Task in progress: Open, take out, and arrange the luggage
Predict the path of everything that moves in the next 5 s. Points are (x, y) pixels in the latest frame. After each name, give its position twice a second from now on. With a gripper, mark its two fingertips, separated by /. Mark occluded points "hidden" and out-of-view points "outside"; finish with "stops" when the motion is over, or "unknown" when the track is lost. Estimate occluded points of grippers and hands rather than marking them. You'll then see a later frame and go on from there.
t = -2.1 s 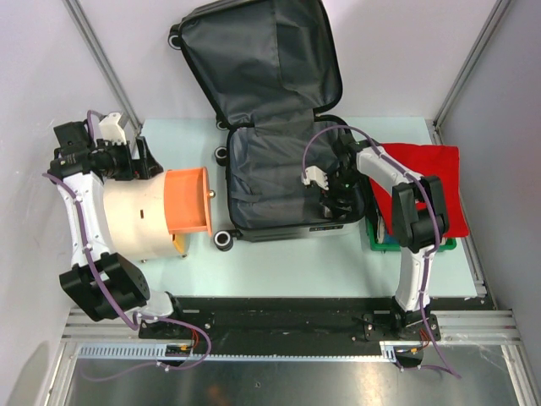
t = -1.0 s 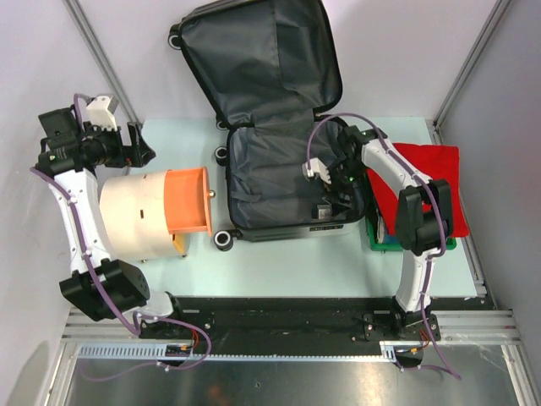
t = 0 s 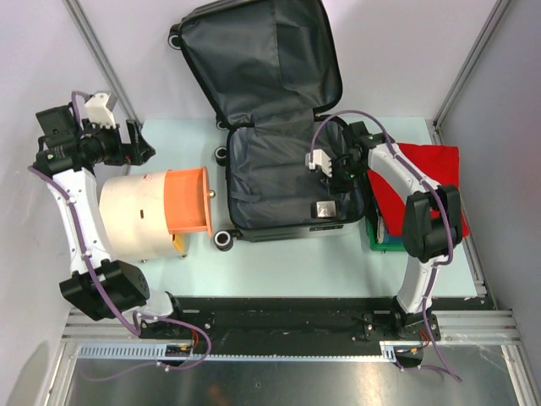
small box with barcode label: (325, 210) (325, 210) hidden (313, 152) (299, 152) (281, 152) (276, 152) (242, 159) (203, 179) hidden (189, 187)
robot's left gripper: (126, 149)/(154, 150) (123, 142)/(152, 144) (125, 143)/(152, 145) (120, 130)/(149, 134) (195, 105)/(218, 130) (263, 134)/(276, 163) (263, 142)/(273, 164) (251, 151)/(261, 168) (183, 173)/(195, 192) (181, 174)/(187, 194) (183, 181)/(187, 200)
robot's right gripper: (328, 195)/(328, 194) (326, 220)/(323, 200) (321, 214)/(320, 202) (314, 181)/(317, 170) (290, 143)/(297, 144) (266, 146)/(271, 149) (264, 145)/(267, 148) (273, 134)/(277, 139) (290, 126)/(294, 129) (284, 132)/(288, 136) (283, 134)/(288, 138)

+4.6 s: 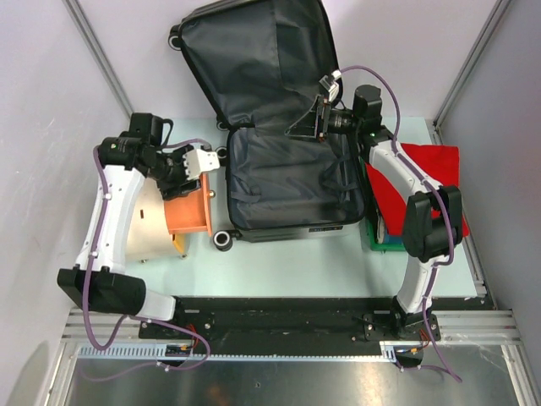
small box with barcode label: hidden (189, 187) (183, 181) (183, 179) (183, 179) (182, 183) (178, 190) (171, 192) hidden hidden hidden
orange drawer: (187, 201) (187, 201) (187, 201) (187, 201) (187, 201) (187, 201) (183, 202) (173, 203) (157, 205) (150, 207) (149, 207)
robot's left gripper: (182, 174)/(186, 194) (180, 179)/(184, 198) (169, 150)/(181, 178) (108, 159)/(135, 162) (137, 137)/(157, 142) (173, 155)/(189, 162) (166, 154)/(186, 164) (94, 176)/(121, 171) (108, 195)/(132, 190) (102, 188)/(131, 182) (87, 210)/(128, 208)
robot's right gripper: (284, 133)/(289, 137) (278, 138)/(282, 139) (258, 156)/(265, 151) (231, 185)/(234, 179) (217, 195)/(219, 188) (222, 194)/(226, 187) (223, 190)/(226, 183) (194, 192)/(196, 185) (170, 202)/(171, 195) (172, 212)/(173, 205) (229, 172)/(232, 161)

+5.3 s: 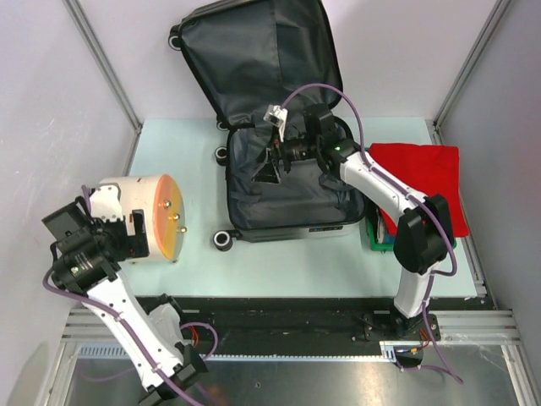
cream round drawer cabinet: (136, 218) (136, 216) (135, 206) (135, 190) (138, 177) stops
orange drawer: (149, 207) (149, 205) (148, 195) (146, 179) (148, 166) stops
robot's left gripper: (105, 245)/(143, 240) (120, 251)/(151, 246) (123, 240)/(151, 233) (120, 218)/(148, 213) (122, 202)/(150, 200) (112, 188)/(145, 193) (136, 183)/(167, 192) (150, 181)/(179, 192) (154, 176)/(182, 187) (151, 174)/(180, 186) (151, 173)/(179, 185)
robot's right gripper: (251, 179)/(256, 161) (263, 175)/(271, 159) (267, 165)/(277, 149) (267, 167)/(278, 151) (271, 164)/(282, 148) (328, 142)/(346, 132) (364, 136)/(387, 126) (357, 199)/(367, 186) (371, 246)/(379, 231) (370, 250)/(376, 237) (385, 239)/(388, 236)

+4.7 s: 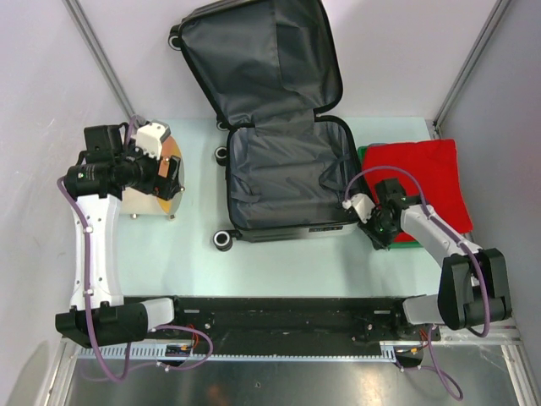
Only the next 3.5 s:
green basket with red cloth: (413, 194) (427, 183) (443, 176) (448, 173) stops
robot's left gripper: (151, 174)/(180, 186) (151, 172)/(180, 184) (151, 170)/(180, 182) (151, 164)/(180, 175) (149, 139)/(179, 150) (179, 101)/(206, 110) (233, 146)/(256, 156) (233, 154)/(256, 163)
robot's right gripper: (378, 245)/(380, 243) (390, 230)/(393, 227) (404, 221)/(407, 218) (406, 227)/(423, 213) (390, 192)/(412, 174) (351, 153)/(376, 141) (345, 161)/(370, 154) (344, 169)/(368, 163)

